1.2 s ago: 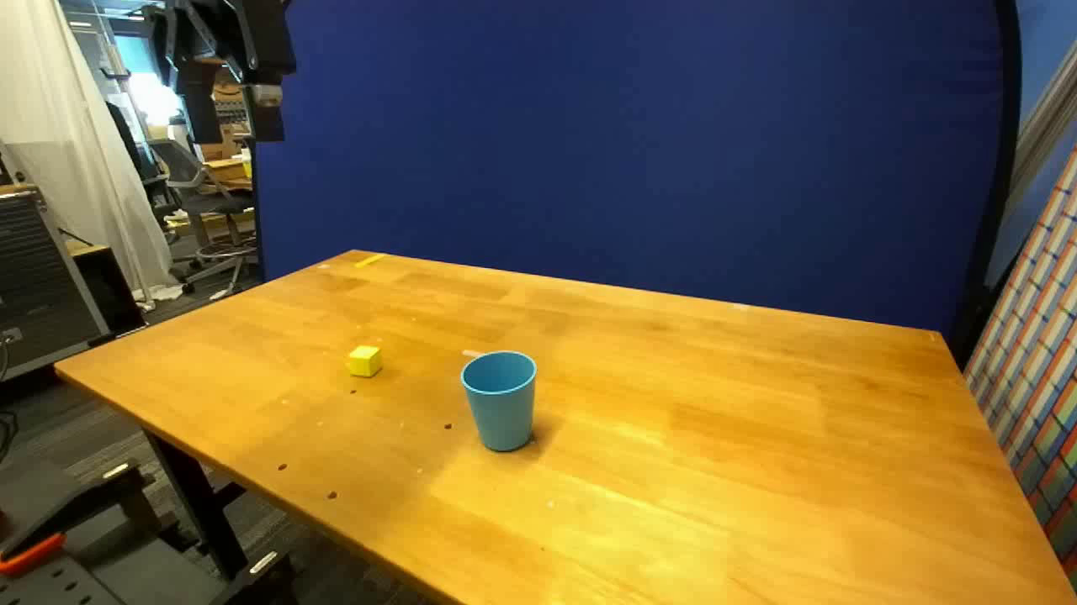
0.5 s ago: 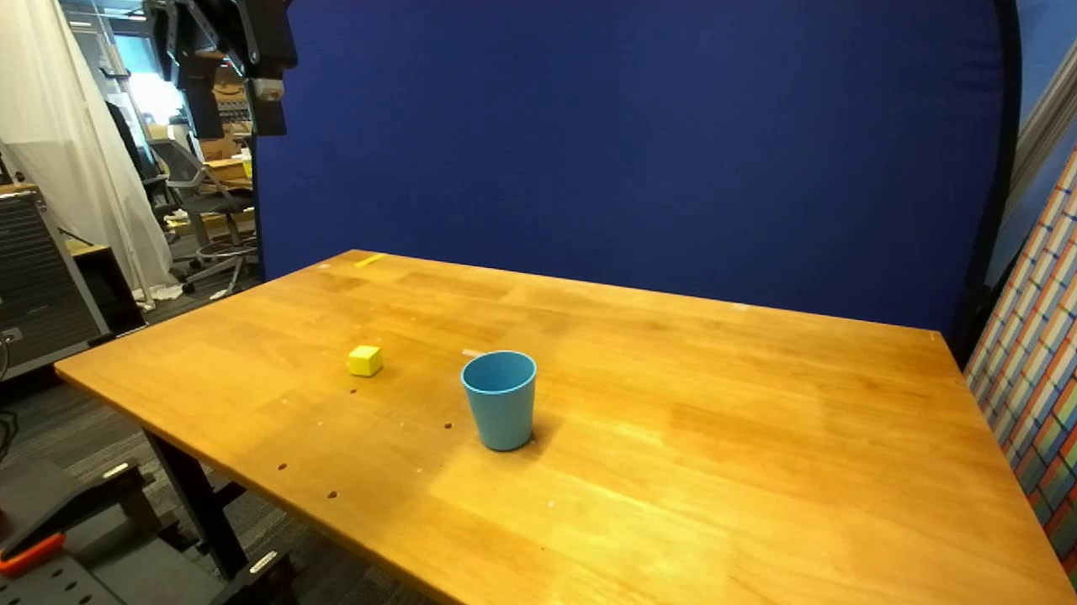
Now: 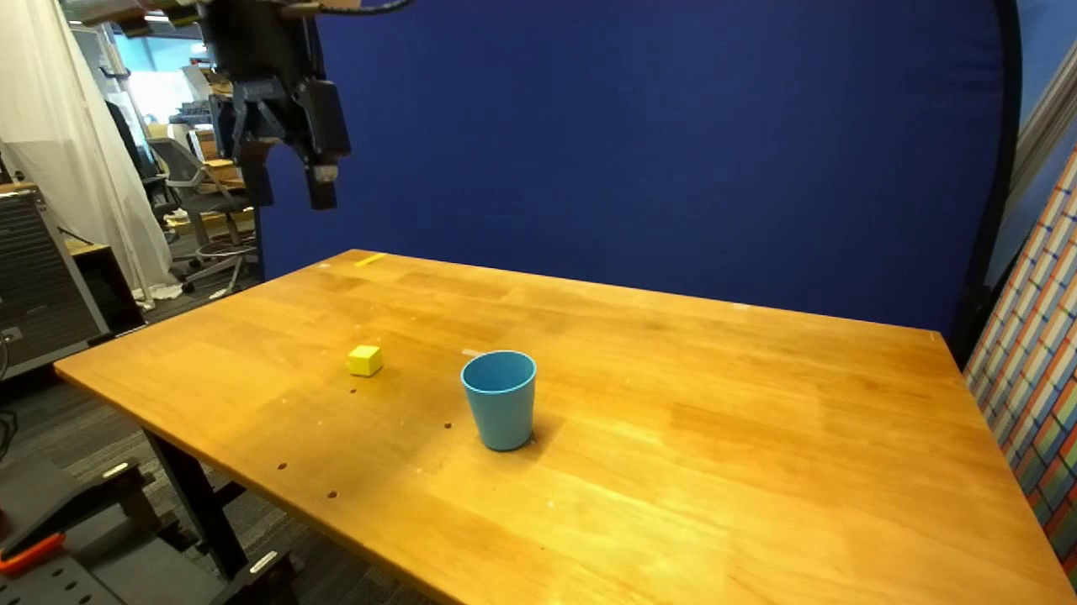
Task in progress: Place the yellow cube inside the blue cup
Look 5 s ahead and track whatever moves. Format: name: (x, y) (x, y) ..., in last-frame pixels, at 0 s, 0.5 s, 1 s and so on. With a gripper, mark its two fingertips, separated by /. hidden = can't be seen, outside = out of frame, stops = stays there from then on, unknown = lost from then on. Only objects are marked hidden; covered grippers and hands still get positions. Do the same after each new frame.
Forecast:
yellow cube: (365, 360) (365, 360) (365, 360) (365, 360) (365, 360) (364, 356) (411, 308) (462, 263) (489, 304) (507, 337) (508, 371)
gripper: (325, 208)/(266, 207) (346, 292)/(289, 288) (356, 329)/(301, 325) (367, 356)/(317, 349) (386, 367)/(347, 365) (376, 365)/(359, 364) (432, 311)/(419, 309) (478, 273)/(470, 273) (504, 319)/(496, 317) (521, 348)/(511, 346) (530, 317)/(507, 316)

